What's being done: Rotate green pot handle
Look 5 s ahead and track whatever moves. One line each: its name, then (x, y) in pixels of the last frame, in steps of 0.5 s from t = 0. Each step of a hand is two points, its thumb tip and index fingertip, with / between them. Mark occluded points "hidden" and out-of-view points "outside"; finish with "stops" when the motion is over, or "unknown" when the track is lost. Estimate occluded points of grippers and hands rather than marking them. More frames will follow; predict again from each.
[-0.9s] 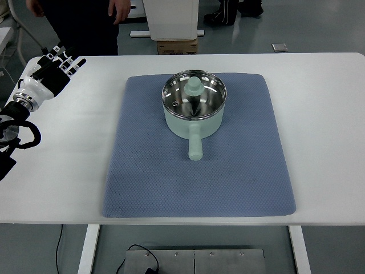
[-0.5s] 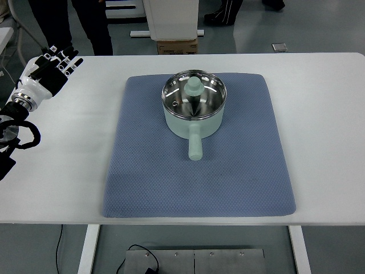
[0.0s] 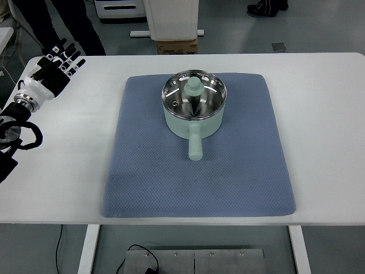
green pot with glass lid: (194, 108) (194, 108) (194, 108) (194, 108) (194, 108) (194, 108) (193, 108) (190, 108) (187, 107) (185, 106) (185, 104)
black and white robot hand: (84, 60)/(64, 40) (78, 47)/(62, 21) (138, 10)/(130, 1) (244, 74)/(261, 25) (222, 175)/(262, 134) (201, 179)/(243, 142) (185, 178)/(226, 145) (170, 176)/(209, 144) (147, 169)/(183, 138) (127, 153)/(159, 121) (113, 131)/(140, 97)

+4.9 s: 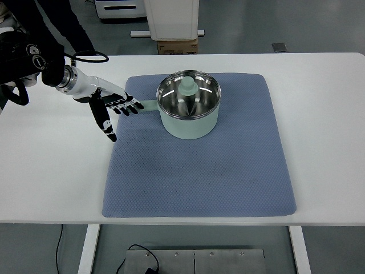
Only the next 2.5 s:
black and white robot hand: (115, 141)/(143, 108) (109, 101)/(132, 64) (114, 64)/(124, 31) (110, 58)/(104, 32) (87, 48)/(72, 23) (80, 50)/(64, 25)

